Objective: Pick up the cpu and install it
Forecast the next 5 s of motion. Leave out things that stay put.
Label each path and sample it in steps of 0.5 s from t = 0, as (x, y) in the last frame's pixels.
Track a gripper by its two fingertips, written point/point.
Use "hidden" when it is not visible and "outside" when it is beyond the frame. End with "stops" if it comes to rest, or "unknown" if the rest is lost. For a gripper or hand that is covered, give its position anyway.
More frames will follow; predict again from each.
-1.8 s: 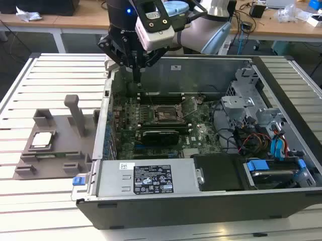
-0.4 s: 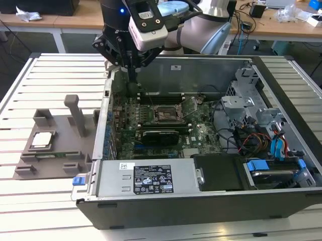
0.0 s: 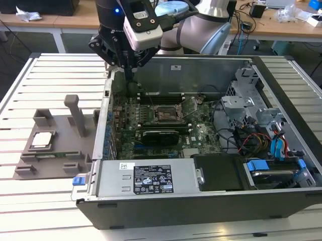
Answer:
gripper: (130, 81)/(130, 81) (126, 81)/(126, 81) (120, 81)/(120, 81) (114, 81)/(114, 81) (110, 81)/(110, 81) (106, 81)/(106, 81) (102, 81)/(101, 81) (99, 81)/(98, 81) (95, 81)/(95, 81) (91, 82)/(90, 82) (86, 82)/(86, 82)

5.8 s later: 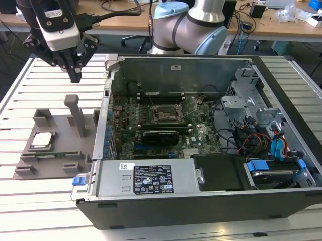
gripper: (78, 82)/(78, 82) (74, 82)/(74, 82) (69, 82)/(68, 82) (63, 82)/(62, 82) (56, 82)/(55, 82) (51, 82)/(51, 82) (45, 82)/(45, 82) (42, 82)/(41, 82) (38, 82)/(38, 82) (33, 82)/(33, 82) (28, 83)/(28, 82)

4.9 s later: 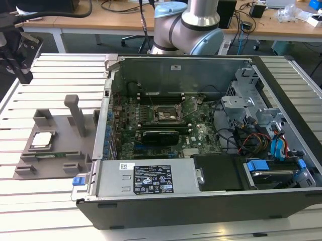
gripper: (29, 82)/(29, 82) (25, 83)/(24, 83) (21, 83)/(20, 83) (17, 83)/(17, 83) (17, 83)/(17, 83) (17, 83)/(17, 83) (17, 83)/(17, 83) (17, 83)/(16, 83) (22, 83)/(10, 82) (29, 82)/(1, 81) (30, 82)/outside

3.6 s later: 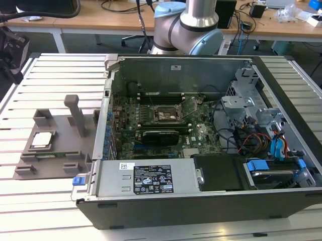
gripper: (17, 83)/(16, 83) (23, 83)/(10, 82) (30, 81)/(0, 80) (30, 82)/outside (31, 84)/(1, 83) (33, 86)/(3, 85) (33, 87)/(4, 87) (34, 89)/(4, 88) (35, 90)/(6, 89) (36, 91)/(6, 91) (36, 93)/(7, 92)

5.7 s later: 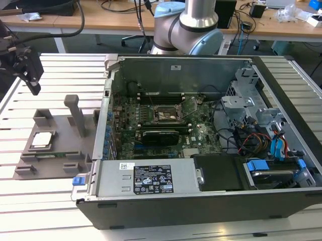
gripper: (37, 94)/(8, 93) (38, 95)/(9, 94) (38, 96)/(10, 96) (39, 97)/(11, 97) (39, 98)/(11, 98) (40, 99)/(12, 99) (41, 100)/(13, 100) (41, 101)/(13, 100) (42, 102)/(14, 101) stops

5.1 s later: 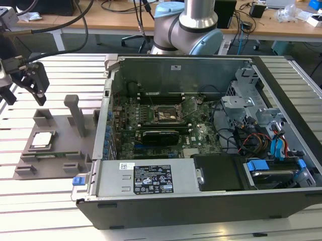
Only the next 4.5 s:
gripper: (43, 104)/(15, 103) (43, 105)/(16, 104) (43, 105)/(16, 105) (44, 106)/(17, 105) (44, 107)/(17, 106) (45, 108)/(18, 107) (45, 108)/(18, 108) stops

